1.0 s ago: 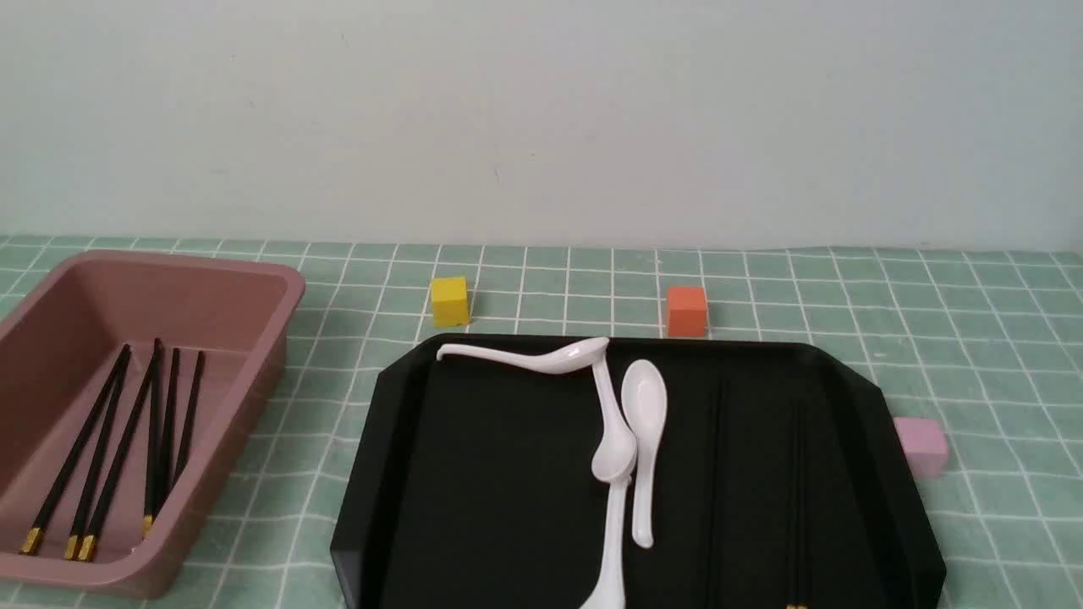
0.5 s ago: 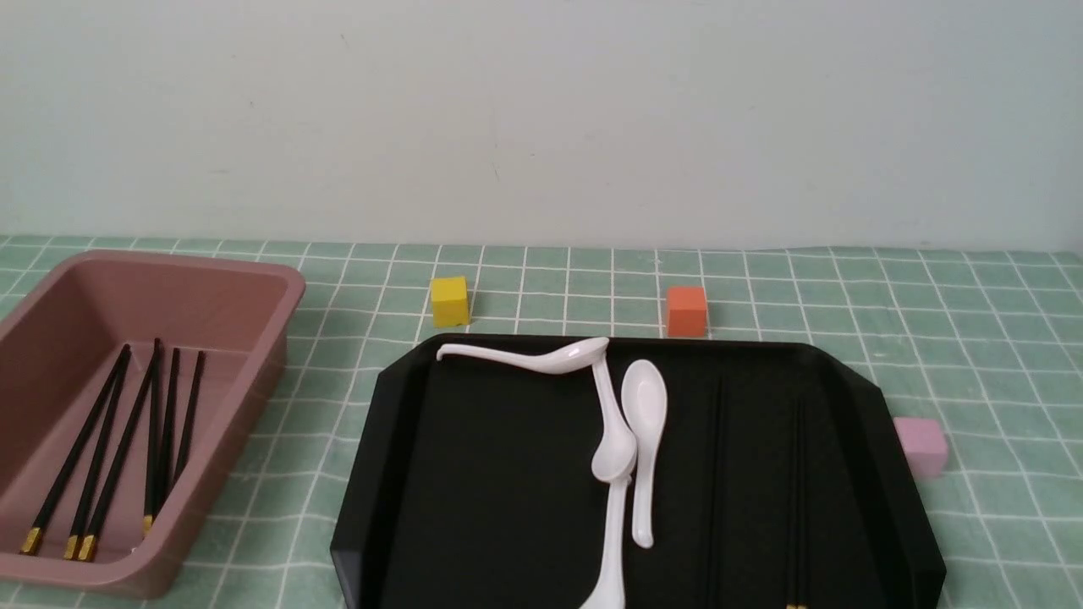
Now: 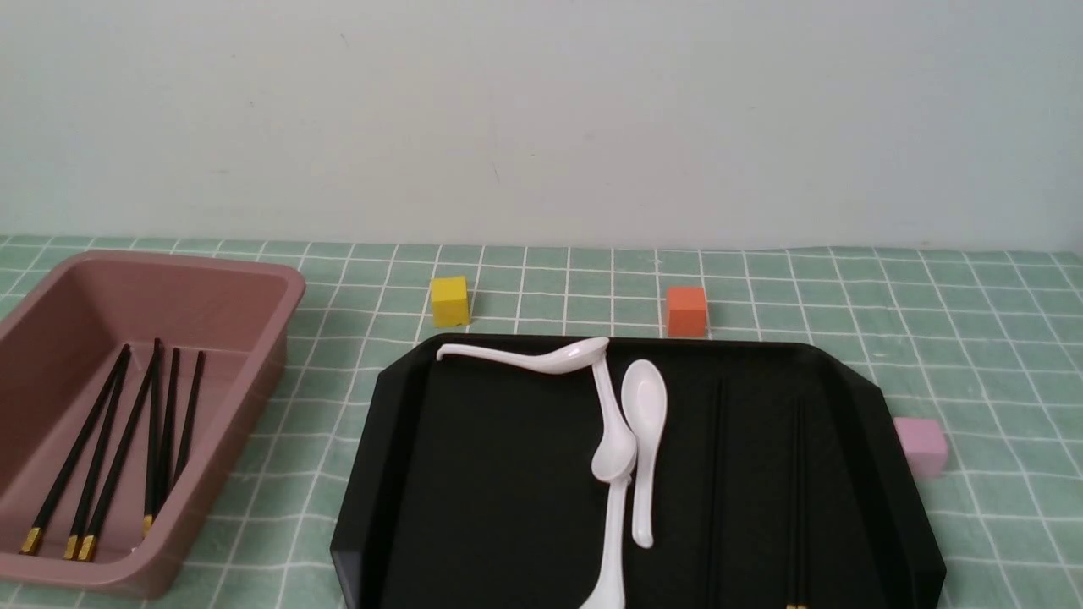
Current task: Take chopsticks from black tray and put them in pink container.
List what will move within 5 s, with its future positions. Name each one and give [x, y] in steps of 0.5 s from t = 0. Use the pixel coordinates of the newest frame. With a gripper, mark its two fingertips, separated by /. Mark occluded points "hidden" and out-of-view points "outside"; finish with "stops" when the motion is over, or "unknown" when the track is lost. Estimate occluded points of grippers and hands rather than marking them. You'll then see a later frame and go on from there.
pair of black chopsticks: [716, 496] [716, 496] [716, 496] [716, 496] [716, 496] [716, 496] [716, 496] [716, 496] [716, 496] [647, 356] [463, 319]
robot's right gripper: outside outside outside outside outside [803, 598]/[835, 606] [704, 557]/[741, 558] [694, 570]/[729, 573] [709, 572]/[726, 573] [735, 457]/[754, 459] [208, 316]/[230, 316]

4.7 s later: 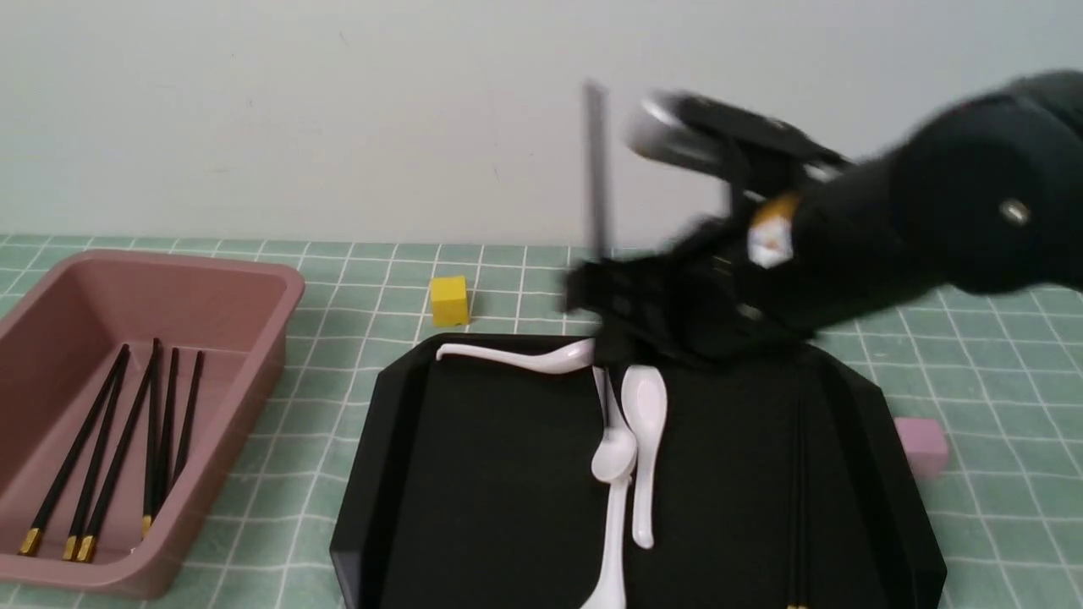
pair of black chopsticks: [601, 262] [371, 356] [140, 450] [134, 452] stops
robot's right gripper: [581, 343]/[599, 346] [113, 361]/[135, 361] [115, 426]/[168, 424] [185, 354]/[210, 349] [643, 209]/[643, 209] [951, 510]/[951, 509] [863, 546]/[865, 543] [862, 580]/[865, 577] [1024, 572]/[1029, 568] outside outside

